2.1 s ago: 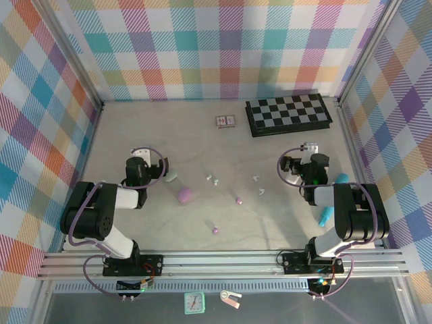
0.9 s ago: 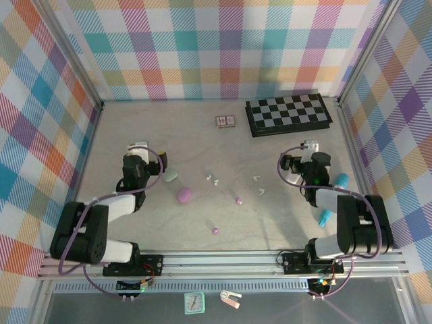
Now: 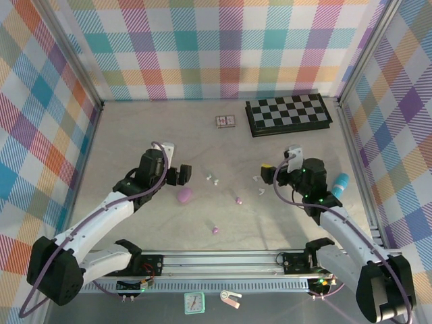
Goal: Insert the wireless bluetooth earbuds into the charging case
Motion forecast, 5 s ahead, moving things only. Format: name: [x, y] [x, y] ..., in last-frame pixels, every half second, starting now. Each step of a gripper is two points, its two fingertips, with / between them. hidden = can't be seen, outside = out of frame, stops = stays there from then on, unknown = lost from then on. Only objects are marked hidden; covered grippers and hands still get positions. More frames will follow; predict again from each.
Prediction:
purple charging case: [184, 195] hidden hidden hidden hidden [206, 178] [210, 179] [214, 181] [216, 173] [216, 162] [217, 160]
robot's left gripper: [163, 162]/[187, 167] [168, 194]/[190, 201] [175, 198]/[187, 203] [178, 197]/[188, 201] [181, 195]/[188, 198] [197, 183]/[204, 187] [208, 178]/[214, 184] [212, 181]/[218, 187] [209, 175]/[222, 191] [213, 158]/[227, 176] [215, 153]/[224, 167]
robot's right gripper: [264, 165]/[285, 158] [249, 173]/[268, 164] [249, 173]/[268, 164] [249, 172]/[268, 164] [249, 171]/[268, 164] [238, 166]/[253, 170] [225, 169]/[232, 175] [217, 176]/[221, 179] [217, 173]/[219, 175] [219, 155]/[219, 159] [222, 152]/[222, 156]

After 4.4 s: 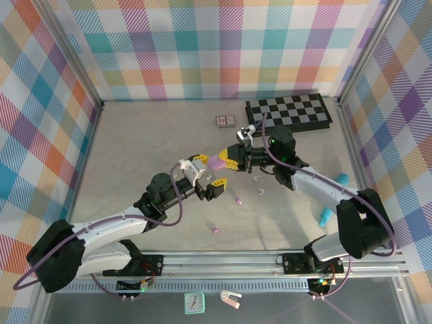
purple charging case: [216, 163] [217, 161] [218, 159] [219, 157] [219, 157] [219, 157] [219, 158] [221, 161] [221, 170] stops
robot's left gripper: [211, 160]/[226, 178] [215, 152]/[225, 167] [217, 155]/[224, 167] [219, 155]/[224, 166] [219, 155]/[226, 167] [220, 155]/[226, 167] [222, 156]/[226, 165] [222, 159]/[226, 167] [221, 169]/[223, 178] stops
robot's right gripper: [219, 157]/[220, 161] [222, 152]/[221, 156] [223, 152]/[222, 155] [223, 152]/[223, 156] [223, 152]/[223, 156] [224, 152]/[223, 156] [223, 153]/[223, 157] [234, 148]/[236, 160] [235, 176]/[244, 161] [228, 182]/[235, 161] [229, 171]/[240, 150]

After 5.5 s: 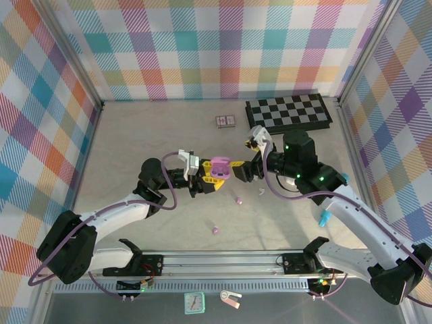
purple charging case: [220, 168] [216, 167] [202, 158] [186, 147] [180, 142] stops
robot's left gripper: [223, 170]/[224, 179] [220, 168]/[221, 177] [205, 160]/[208, 168] [185, 148]/[191, 153] [180, 144]/[186, 149] stops
robot's right gripper: [231, 163]/[245, 145] [242, 164]/[257, 147] [253, 165]/[272, 167] [241, 191]/[258, 188] [229, 199]/[239, 194] [233, 201]/[240, 196] [234, 200]/[240, 197] [239, 201]/[244, 197] stops

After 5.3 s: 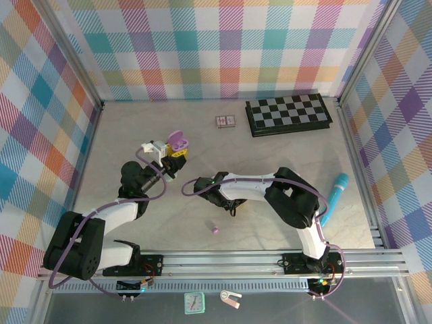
purple charging case: [178, 141] [178, 141] [179, 141] [185, 145] [209, 155] [222, 161] [223, 162] [223, 163] [218, 157] [210, 150] [200, 143]
purple earbud: hidden hidden hidden hidden hidden hidden hidden [227, 166] [222, 161] [214, 154] [205, 147]
robot's left gripper: [179, 144]/[185, 149] [179, 144]/[185, 148] [181, 144]/[186, 149] [188, 149]/[193, 155] [211, 159]/[215, 166] [223, 164]/[226, 172] [226, 166]/[227, 173] [226, 166]/[227, 173] [225, 164]/[227, 172] [209, 152]/[212, 159] [201, 146]/[205, 152]
robot's right gripper: [239, 198]/[244, 195] [241, 198]/[244, 196] [242, 191]/[246, 189] [246, 188]/[250, 187] [239, 174]/[243, 174] [231, 164]/[234, 164] [227, 162]/[231, 162] [229, 162]/[232, 162] [227, 162]/[235, 161] [238, 183]/[246, 183] [229, 215]/[238, 215]

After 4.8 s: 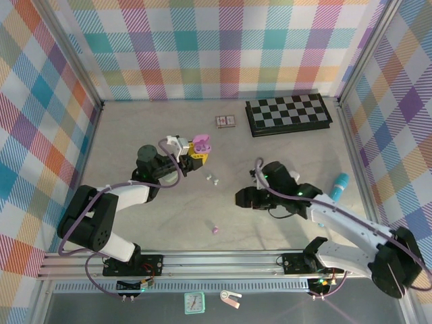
purple charging case: [202, 144] [198, 142] [195, 142] [192, 141] [191, 140] [191, 140] [191, 141] [192, 141] [192, 141] [191, 141] [185, 138]
purple earbud: [206, 148] [203, 146] [200, 146] [197, 145] [196, 144] [196, 144] [196, 145] [196, 145] [196, 145] [196, 145] [190, 141]
purple earbud: [215, 230] [215, 230] [215, 230] [215, 230] [218, 227] [232, 211] [241, 209] [250, 207] stops
robot's left gripper: [203, 147]/[206, 153] [199, 145]/[203, 151] [194, 144]/[199, 151] [193, 144]/[197, 150] [192, 144]/[197, 150] [192, 144]/[197, 150] [192, 144]/[197, 150] [192, 144]/[197, 151] [192, 144]/[197, 151] [192, 144]/[197, 151] [185, 140]/[190, 145]
robot's right gripper: [235, 201]/[243, 202] [219, 221]/[226, 221] [214, 225]/[219, 225] [212, 226]/[216, 226] [213, 226]/[216, 226] [231, 207]/[233, 207] [257, 202]/[260, 204] [256, 201]/[263, 205] [251, 205]/[258, 208] [247, 204]/[255, 207] [243, 202]/[253, 199]

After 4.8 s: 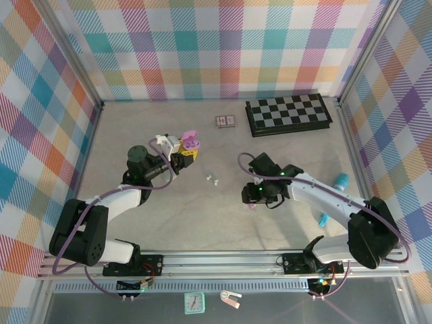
purple charging case: [190, 140] [178, 134] [178, 134] [178, 135] [178, 135] [178, 135] [178, 135] [180, 136] [182, 137] [199, 146] [220, 156]
purple earbud: [194, 144] [183, 138] [183, 138] [183, 138] [183, 138] [182, 138] [183, 139] [185, 140] [187, 141] [203, 150] [223, 160]
robot's left gripper: [191, 143]/[196, 149] [179, 138]/[185, 142] [179, 138]/[184, 143] [179, 138]/[184, 143] [179, 138]/[184, 143] [178, 138]/[184, 143] [178, 139]/[184, 143] [179, 139]/[184, 143] [180, 140]/[186, 145] [201, 148]/[205, 155] [221, 159]/[225, 166]
robot's right gripper: [245, 200]/[255, 199] [243, 206]/[251, 200] [248, 207]/[254, 201] [249, 207]/[254, 202] [251, 206]/[256, 201] [253, 205]/[257, 200] [257, 204]/[260, 200] [259, 203]/[261, 200] [254, 196]/[257, 194] [248, 180]/[252, 179] [236, 165]/[240, 165]

